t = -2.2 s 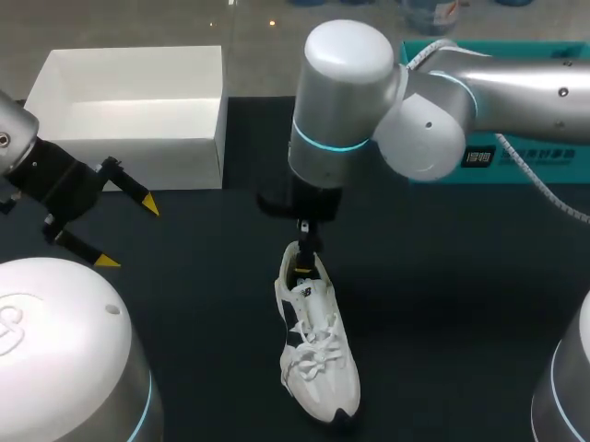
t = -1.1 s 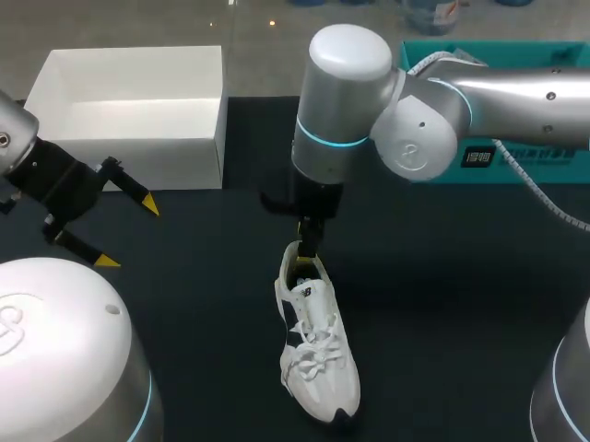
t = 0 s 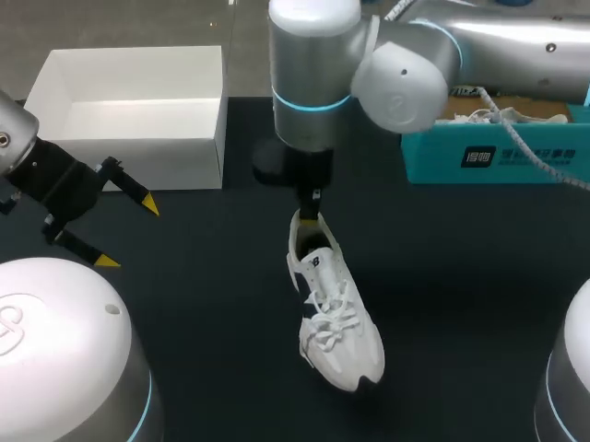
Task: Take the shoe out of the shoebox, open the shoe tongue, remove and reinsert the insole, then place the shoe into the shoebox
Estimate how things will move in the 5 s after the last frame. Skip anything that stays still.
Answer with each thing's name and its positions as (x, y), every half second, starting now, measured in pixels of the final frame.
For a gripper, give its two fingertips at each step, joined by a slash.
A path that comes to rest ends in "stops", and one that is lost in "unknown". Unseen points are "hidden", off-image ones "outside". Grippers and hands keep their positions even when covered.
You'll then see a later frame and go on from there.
white sneaker: (336, 307) (362, 246) (376, 217) (372, 217) (373, 217) (398, 194) (456, 150) (518, 105) (539, 83) (537, 79) (539, 73)
robot's right gripper: (309, 223)/(310, 219) (345, 154)/(346, 149) (354, 120)/(355, 115) (353, 120)/(353, 115) (353, 119)/(354, 115) (377, 99)/(378, 95) (446, 61)/(447, 57) (506, 20)/(507, 16) outside outside outside

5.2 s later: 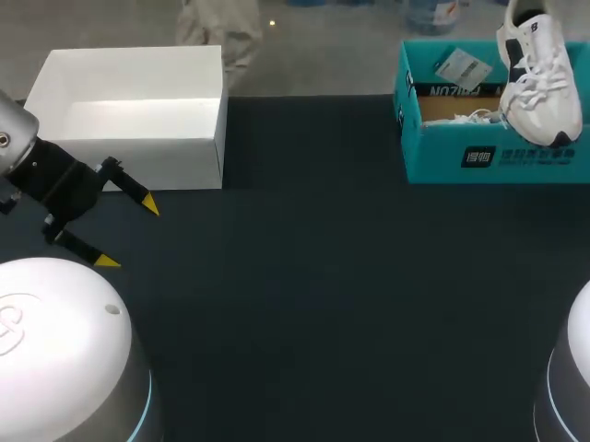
white sneaker: (540, 71) (537, 64) (537, 60) (508, 61) (498, 52) (499, 46) (502, 41) (505, 47) (506, 49) (509, 53) (513, 59)
robot's right gripper: outside outside outside (537, 1)/outside (550, 4)/(554, 3) (552, 5)/(555, 4) (573, 9)/(577, 9) (573, 22)/(577, 22) (574, 22)/(578, 23) (581, 28)/(585, 28) (583, 34)/(587, 34)

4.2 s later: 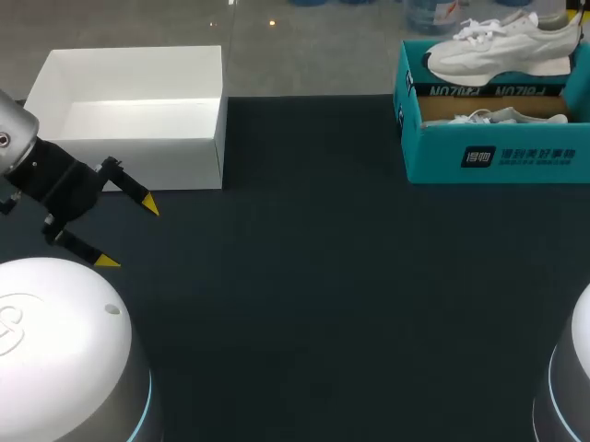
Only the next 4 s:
white sneaker: (506, 49) (511, 55) (514, 61) (510, 68) (504, 80) (499, 92) (499, 100) stops
robot's right gripper: (574, 22)/(578, 23) (577, 30)/(581, 30) (585, 34)/(588, 35) (576, 45)/(580, 46) (567, 58)/(571, 59) (560, 76)/(564, 77) (560, 90)/(563, 91) (552, 91)/(563, 94) (533, 63)/(573, 72)

